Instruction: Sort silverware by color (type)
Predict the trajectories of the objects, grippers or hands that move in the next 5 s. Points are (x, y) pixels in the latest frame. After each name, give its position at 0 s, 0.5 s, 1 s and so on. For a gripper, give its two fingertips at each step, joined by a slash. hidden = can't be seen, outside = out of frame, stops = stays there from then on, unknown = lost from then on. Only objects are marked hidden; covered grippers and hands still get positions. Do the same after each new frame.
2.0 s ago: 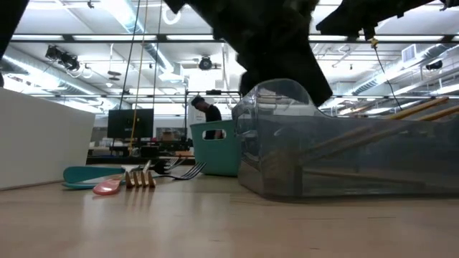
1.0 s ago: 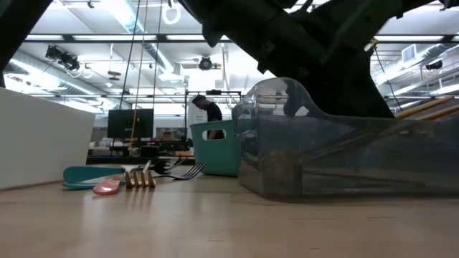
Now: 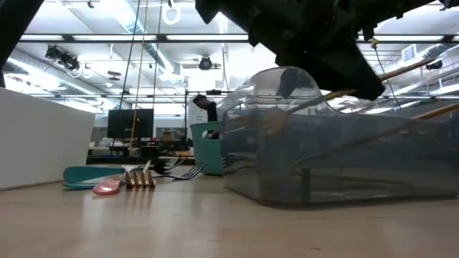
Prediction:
translucent gray plastic bin: (340, 142) (324, 140) (321, 140) (321, 140) (314, 140) (301, 141) (292, 142) stops
gold fork: (333, 95) (329, 78) (320, 60) (325, 66) (328, 105) (320, 135) (313, 148) stops
gold fork: (357, 142) (338, 144) (334, 144) (334, 144) (326, 145) (312, 147) (303, 149) stops
robot's left gripper: (376, 96)/(379, 94) (369, 75)/(371, 69) (373, 36)/(373, 29) (380, 49)/(378, 43) (378, 87)/(375, 76) (369, 106)/(364, 82) (352, 92)/(350, 74) (350, 99)/(356, 90) (399, 51)/(417, 43) (345, 78)/(351, 80) (306, 82)/(305, 85)
robot's right gripper: (316, 29)/(320, 34) (316, 29)/(320, 34) (316, 29)/(320, 34) (315, 28)/(319, 33) (314, 28)/(318, 33) (314, 27)/(317, 33) (314, 27)/(317, 33) (314, 27)/(317, 32) (313, 26)/(317, 31) (321, 61)/(324, 67) (367, 91)/(367, 100)

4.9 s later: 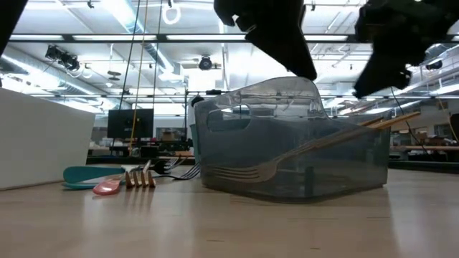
translucent gray plastic bin: (292, 142) (292, 142) (295, 140) (303, 140) (302, 141) (298, 143) stops
gold fork: (313, 148) (313, 148) (316, 145) (328, 146) (324, 145) (317, 145) (314, 130) (319, 95) (317, 104) (314, 124) (310, 143)
gold fork: (303, 149) (303, 149) (306, 148) (319, 148) (316, 148) (309, 148) (305, 148) stops
robot's left gripper: (312, 77)/(311, 79) (259, 72)/(257, 72) (229, 113)/(228, 111) (235, 106)/(233, 104) (237, 108)/(234, 106) (239, 106)/(236, 103) (242, 103)/(239, 101) (246, 100)/(243, 97) (243, 67)/(239, 63) (254, 55)/(252, 51) (258, 58)/(256, 54)
robot's right gripper: (355, 89)/(356, 97) (415, 103)/(415, 116) (426, 111)/(424, 128) (393, 98)/(393, 110) (426, 105)/(425, 116) (416, 114)/(415, 121) (423, 98)/(422, 100) (427, 54)/(427, 58) (401, 52)/(401, 56) (370, 75)/(369, 84) (356, 69)/(356, 78)

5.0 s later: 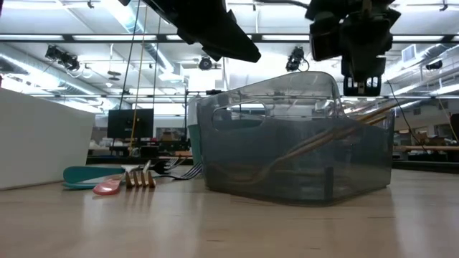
robot's left gripper: (258, 58)/(256, 54) (258, 58)/(256, 54) (258, 58)/(256, 54) (259, 58)/(257, 53) (259, 57)/(257, 53) (259, 57)/(257, 53) (258, 58)/(256, 53) outside outside outside (175, 24)/(173, 21)
robot's right gripper: (356, 69)/(356, 78) (349, 61)/(348, 70) (342, 59)/(342, 68) (342, 58)/(341, 67) (337, 63)/(336, 71) (336, 62)/(335, 71) (335, 61)/(334, 70) (337, 63)/(337, 71) (351, 77)/(350, 83) (340, 62)/(340, 67) (317, 81)/(316, 85)

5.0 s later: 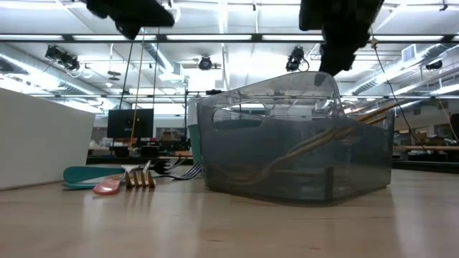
translucent gray plastic bin: (295, 141) (295, 141) (295, 141) (307, 141) (341, 143) (359, 144) stops
gold fork: (310, 143) (310, 143) (310, 143) (321, 143) (355, 142) (371, 142) stops
gold fork: (305, 148) (305, 148) (305, 148) (317, 148) (351, 147) (367, 146) stops
robot's left gripper: (175, 24)/(173, 21) (171, 68)/(170, 66) (171, 70)/(171, 65) (170, 69)/(170, 63) (174, 57)/(172, 51) (169, 71)/(164, 70) (159, 105)/(155, 101) (148, 134)/(143, 131) (143, 145)/(141, 145) (146, 158)/(146, 158) (135, 170)/(134, 171)
robot's right gripper: (317, 81)/(316, 85) (307, 114)/(305, 116) (303, 112)/(303, 114) (316, 134)/(317, 136) (356, 141)/(358, 142) (380, 139)/(385, 139) (347, 104)/(357, 106) (304, 80)/(310, 80) (301, 53)/(307, 51) (299, 50)/(305, 48) (298, 50)/(304, 48)

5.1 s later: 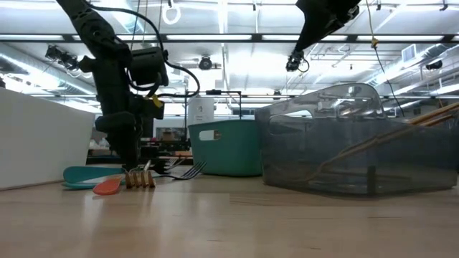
silver fork: (152, 168) (133, 156) (130, 151) (136, 151) (132, 136) (120, 101) (103, 66) (61, 50) (32, 70) hidden hidden
robot's left gripper: (133, 171)/(133, 172) (114, 156)/(114, 156) (102, 148)/(102, 148) (122, 146)/(122, 146) (137, 139)/(137, 139) (144, 111)/(144, 112) (110, 68)/(110, 67) (38, 52)/(38, 51) outside outside outside
robot's right gripper: (298, 50)/(303, 48) (292, 46)/(297, 44) (288, 44)/(293, 42) (286, 43)/(292, 41) (286, 43)/(291, 41) (287, 43)/(291, 41) (281, 41)/(285, 37) (247, 22)/(252, 21) (242, 30)/(247, 29) stops

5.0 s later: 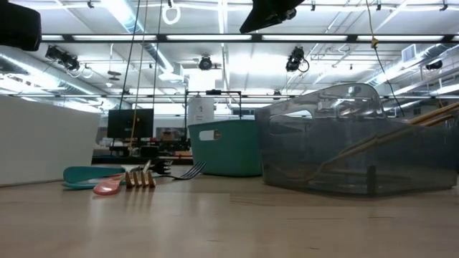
gold fork: (141, 176) (141, 176) (141, 176) (141, 176) (141, 176) (141, 176) (134, 176) (122, 176) (122, 176) (124, 176) (128, 176)
red-handled utensil: (112, 183) (112, 183) (112, 183) (112, 183) (112, 183) (112, 183) (104, 183) (93, 184) stops
teal plastic utensil: (99, 176) (99, 176) (99, 176) (99, 176) (99, 176) (99, 176) (93, 176) (83, 176) stops
robot's left gripper: outside (9, 98)/(7, 95) (117, 111)/(117, 109) (145, 152)/(146, 153) (149, 153)/(142, 155) (167, 150)/(155, 153) (156, 172)/(144, 175) (157, 174)/(146, 176) (163, 161)/(161, 160) (159, 179)/(158, 180) (162, 174)/(161, 175)
robot's right gripper: (242, 31)/(247, 31) (240, 30)/(245, 30) (260, 59)/(264, 58) (265, 55)/(267, 55) (278, 59)/(280, 59) (300, 67)/(302, 65) (304, 49)/(306, 49) (305, 41)/(307, 41) (304, 41)/(306, 41) stops

